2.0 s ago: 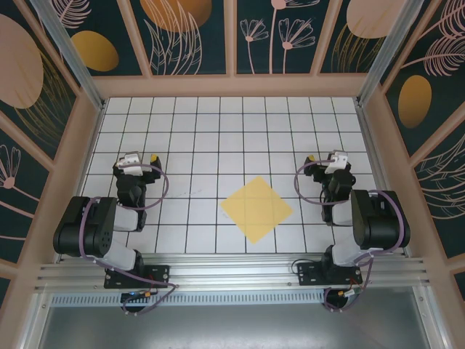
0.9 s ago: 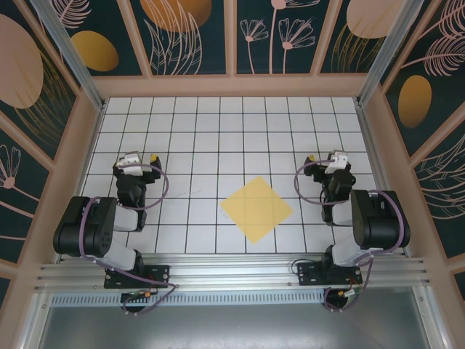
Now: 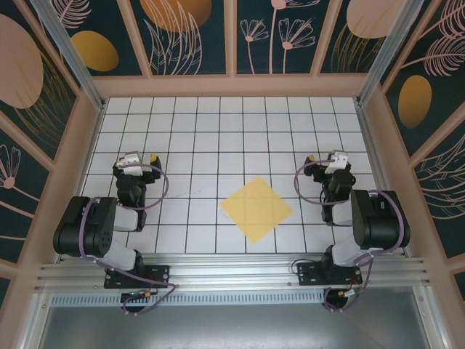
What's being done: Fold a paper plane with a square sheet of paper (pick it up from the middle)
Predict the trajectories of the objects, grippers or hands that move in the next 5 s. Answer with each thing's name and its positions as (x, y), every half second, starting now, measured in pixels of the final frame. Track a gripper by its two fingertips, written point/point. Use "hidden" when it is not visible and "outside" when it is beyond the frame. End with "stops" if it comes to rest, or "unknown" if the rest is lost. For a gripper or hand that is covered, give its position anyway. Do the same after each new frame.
yellow square sheet of paper: (256, 209) (256, 209) (256, 209) (256, 209) (253, 205) (247, 196) (256, 197) (256, 197) (254, 194) (251, 192) (251, 191)
robot's left gripper: (126, 159)/(152, 156) (123, 162)/(149, 158) (103, 153)/(128, 142) (139, 168)/(158, 159) (161, 189)/(174, 180) (165, 193)/(179, 184) (174, 194)/(188, 186) (175, 194)/(189, 186) (177, 194)/(193, 186) (195, 191)/(213, 186) (192, 188)/(210, 181)
robot's right gripper: (313, 156)/(337, 159) (312, 156)/(337, 159) (315, 133)/(336, 143) (268, 169)/(282, 176) (249, 204)/(263, 208) (239, 190)/(253, 194) (249, 189)/(262, 197) (241, 208)/(254, 212) (229, 195)/(243, 200) (247, 180)/(265, 180) (241, 185)/(260, 183)

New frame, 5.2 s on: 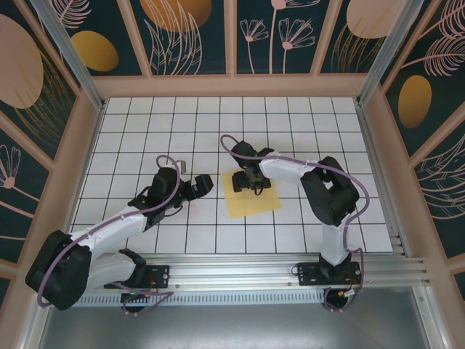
yellow square sheet of paper: (251, 191) (251, 191) (251, 191) (251, 191) (250, 191) (250, 192) (249, 193) (248, 192) (240, 181) (238, 185) (239, 192)
robot's right gripper: (240, 187)/(260, 184) (239, 188)/(259, 185) (238, 190)/(259, 186) (238, 190)/(258, 186) (238, 190)/(258, 186) (237, 190)/(259, 185) (237, 192)/(258, 186) (240, 190)/(256, 187) (237, 178)/(247, 178) (234, 178)/(242, 182) (243, 183)/(257, 190)

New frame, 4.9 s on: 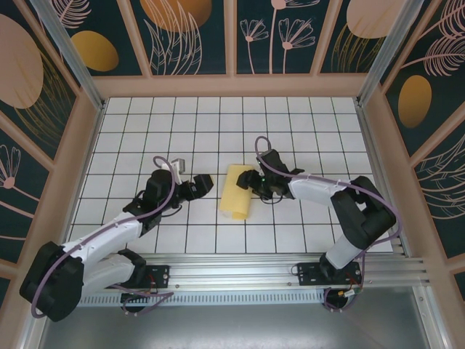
yellow square sheet of paper: (238, 191) (242, 193) (247, 196) stops
robot's left gripper: (195, 185)/(212, 179) (205, 185)/(219, 181) (210, 185)/(220, 182) (223, 186)/(228, 185) (229, 195)/(237, 193) (234, 201)/(241, 198) (237, 200)/(241, 198) (237, 202)/(240, 200) (236, 201)/(236, 201) stops
robot's right gripper: (240, 184)/(253, 191) (250, 184)/(266, 192) (247, 187)/(261, 195) (246, 186)/(261, 196) (247, 186)/(261, 196) (246, 186)/(261, 196) (246, 186)/(261, 196) (246, 186)/(261, 196) (244, 179)/(263, 191) (255, 169)/(272, 178) (254, 186)/(264, 191)

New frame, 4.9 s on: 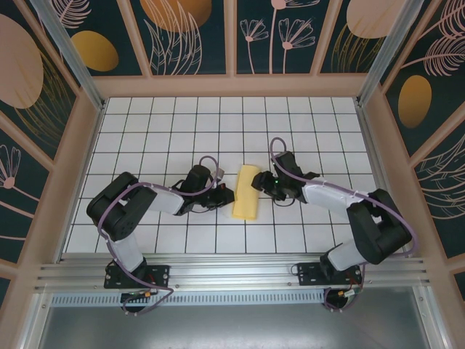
robot's left gripper: (236, 199)/(236, 199) (235, 199)/(236, 199) (224, 188)/(230, 186) (217, 189)/(223, 187) (216, 190)/(223, 188) (219, 191)/(224, 189) (225, 188)/(229, 187) (235, 188)/(235, 188) (237, 190)/(238, 190) stops
robot's right gripper: (255, 184)/(265, 190) (251, 191)/(261, 196) (250, 193)/(261, 197) stops

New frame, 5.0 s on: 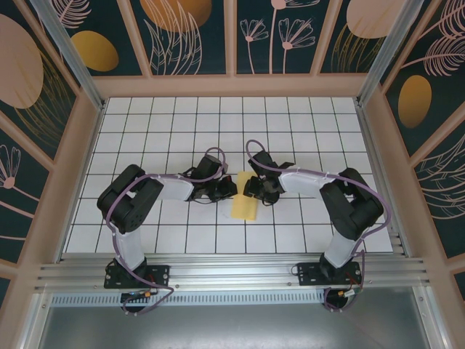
robot's right gripper: (249, 195)/(261, 199) (244, 189)/(261, 194) (250, 187)/(250, 188) (252, 199)/(253, 199) (253, 202)/(254, 203) (254, 211)/(254, 211) (252, 209)/(252, 209) (252, 217)/(252, 217) (251, 219)/(252, 219) (254, 193)/(254, 193) (254, 199)/(255, 199)

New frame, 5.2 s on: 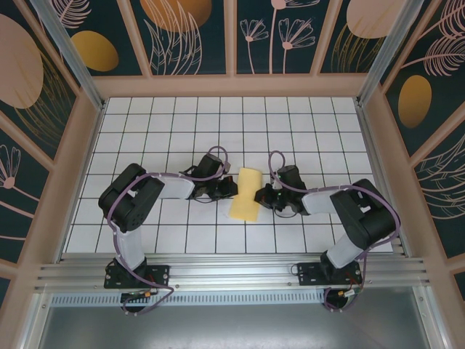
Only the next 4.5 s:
robot's right gripper: (254, 198)/(255, 199) (254, 190)/(254, 190) (254, 188)/(254, 188) (257, 188)/(257, 189) (257, 177)/(257, 177) (259, 180)/(259, 180) (259, 178)/(260, 179) (258, 170)/(259, 170) (259, 175)/(260, 175) (261, 171)/(261, 172)

